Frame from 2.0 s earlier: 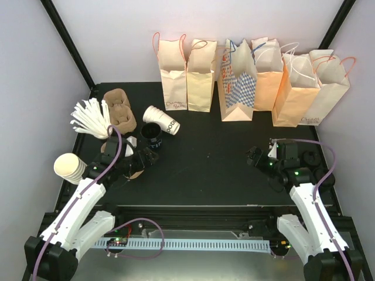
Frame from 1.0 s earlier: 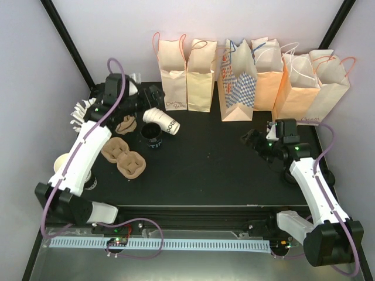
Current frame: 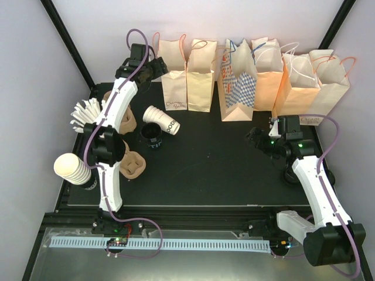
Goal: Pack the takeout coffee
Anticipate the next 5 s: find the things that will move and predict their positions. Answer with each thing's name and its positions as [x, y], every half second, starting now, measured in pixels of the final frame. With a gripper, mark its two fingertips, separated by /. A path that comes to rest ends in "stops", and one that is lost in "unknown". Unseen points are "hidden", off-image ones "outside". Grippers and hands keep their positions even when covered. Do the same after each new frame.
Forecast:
cream paper bag with orange handles: [173, 76] [172, 75] [157, 65] [161, 80] [188, 121] [201, 151] [206, 166] stops
robot's left gripper: [150, 74]/[166, 66] [157, 65]/[157, 65] [152, 45]/[153, 45] [145, 55]/[145, 55] [181, 111]/[181, 111] [181, 142]/[192, 136] [167, 133]/[184, 131] [175, 134]/[192, 133] [174, 142]/[186, 143] [167, 152]/[178, 152] [184, 149]/[196, 148]
robot's right gripper: [245, 137]/[263, 147] [245, 138]/[264, 147] [243, 137]/[261, 146] [243, 120]/[260, 129] [245, 120]/[264, 129] [258, 118]/[280, 129] [239, 117]/[259, 126] [209, 136]/[231, 139] [225, 152]/[245, 153] [224, 149]/[245, 150] [218, 142]/[233, 142]

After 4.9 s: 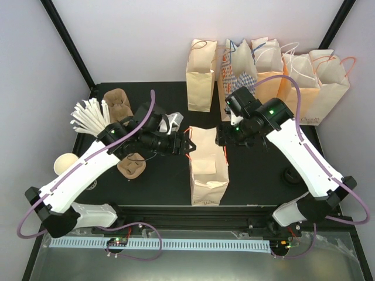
cream paper bag with orange handles: [209, 166] [204, 155] [220, 141] [223, 124] stops
robot's left gripper: [183, 149]/[196, 148] [189, 135]/[191, 135] [199, 114]/[199, 114] [204, 97]/[212, 95] [172, 92]/[192, 89] [123, 143]/[143, 133] [121, 161]/[136, 149] [129, 160]/[140, 153] [135, 156]/[139, 153] [133, 155]/[136, 153] [126, 152]/[128, 150]
robot's right gripper: [216, 142]/[234, 142] [230, 130]/[232, 130] [239, 115]/[239, 115] [239, 99]/[253, 101] [232, 94]/[257, 97] [206, 104]/[227, 98] [167, 135]/[186, 125] [168, 140]/[186, 129] [170, 139]/[189, 127] [170, 141]/[188, 130] [165, 147]/[183, 139]

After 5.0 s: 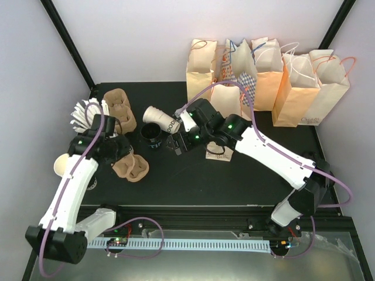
brown pulp cup carrier: [120, 155] [139, 159] [164, 164] [179, 173] [180, 175] [180, 175] [181, 175] [186, 174] [190, 173] stops
robot's left gripper: [126, 151]/[128, 150] [145, 160]/[147, 159] [172, 170]/[175, 170] [174, 162]/[194, 165] [141, 152]/[162, 147] [132, 150]/[151, 141] [135, 162]/[152, 153] [157, 181]/[172, 174] [176, 182]/[187, 177] [183, 175]/[195, 170] [167, 159]/[180, 155]
robot's right gripper: [165, 147]/[183, 138] [179, 132]/[200, 124] [192, 126]/[217, 120] [202, 140]/[225, 133] [208, 174]/[228, 168] [210, 177]/[231, 173] [216, 185]/[236, 182] [231, 168]/[250, 172] [218, 168]/[235, 167] [201, 172]/[219, 168] [190, 167]/[209, 173]

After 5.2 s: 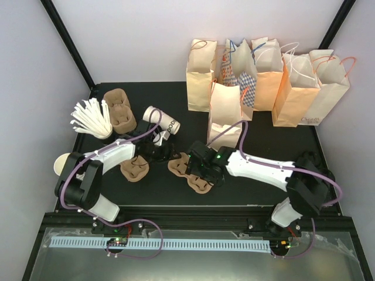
cream paper bag with orange handles: [224, 121] [225, 119] [224, 117] [221, 117] [218, 118] [221, 117] [219, 117] stops
brown pulp cup carrier: [191, 173] [193, 174] [195, 175] [196, 176] [195, 175] [196, 176] [193, 168] [185, 165] [176, 177] [173, 182] [172, 181]
black coffee cup: [151, 134] [148, 145] [149, 150] stops
robot's left gripper: [169, 160]/[181, 157] [175, 178]/[186, 174] [160, 169]/[174, 166] [150, 164]/[166, 162] [145, 147]/[162, 147] [145, 147]/[162, 147] [145, 146]/[162, 147] [141, 125]/[159, 125] [155, 113]/[169, 108] [144, 127]/[161, 121] [124, 130]/[144, 123]
robot's right gripper: [188, 170]/[206, 177] [192, 174]/[209, 181] [187, 171]/[202, 178] [190, 172]/[200, 177] [185, 167]/[202, 171] [191, 171]/[206, 178] [192, 173]/[199, 176] [181, 153]/[191, 153] [199, 129]/[210, 124] [175, 176]/[190, 167] [162, 193]/[177, 182]

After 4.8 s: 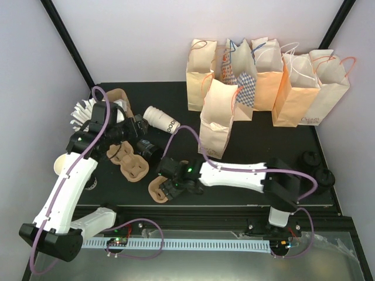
brown pulp cup carrier: [173, 182] [172, 177] [172, 178] [172, 179] [172, 179] [173, 179] [173, 179] [173, 177] [172, 174] [185, 142] [227, 108]
robot's left gripper: [128, 130]/[147, 122] [124, 129]/[144, 123] [123, 130]/[143, 123] [123, 131]/[143, 123] [123, 130]/[142, 123] [116, 123]/[137, 116] [117, 122]/[137, 115] [116, 122]/[137, 115] [117, 123]/[137, 115] [119, 122]/[139, 115] [168, 117]/[185, 115]
robot's right gripper: [165, 191]/[180, 180] [164, 187]/[178, 177] [164, 181]/[178, 170] [166, 181]/[176, 172] [167, 177]/[175, 169] [161, 161]/[178, 146] [167, 179]/[181, 164] [171, 181]/[181, 171] [170, 176]/[177, 169] [180, 140]/[189, 134] [221, 105]/[232, 101]

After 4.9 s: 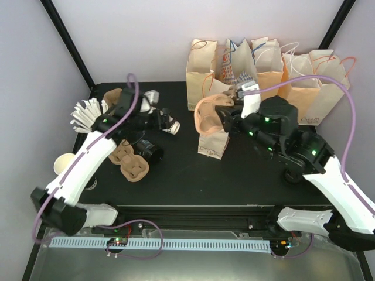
cream paper bag with orange handles: [217, 119] [216, 119] [215, 119] [210, 129] [206, 147] [203, 160] [202, 160] [201, 158] [201, 156] stops
brown pulp cup carrier: [223, 109] [249, 98] [252, 92] [237, 92] [211, 112] [210, 135] [213, 144] [209, 149] [205, 153] [202, 157] [201, 159]
robot's left gripper: [159, 121]/[176, 118] [191, 100]/[209, 100] [199, 108]/[208, 109] [199, 110]/[200, 110] [193, 124]/[193, 124] [190, 139]/[191, 139] [190, 140]/[190, 141] [191, 140]/[191, 140] [191, 140]/[191, 140] [189, 137]/[189, 137] [187, 136]/[187, 136]
robot's right gripper: [216, 108]/[227, 103] [240, 96]/[250, 94] [244, 88]/[255, 86] [229, 87]/[239, 84] [200, 108]/[208, 103] [202, 139]/[208, 136] [206, 148]/[213, 145] [209, 148]/[216, 145] [206, 155]/[213, 150] [204, 163]/[211, 158] [203, 168]/[209, 163]

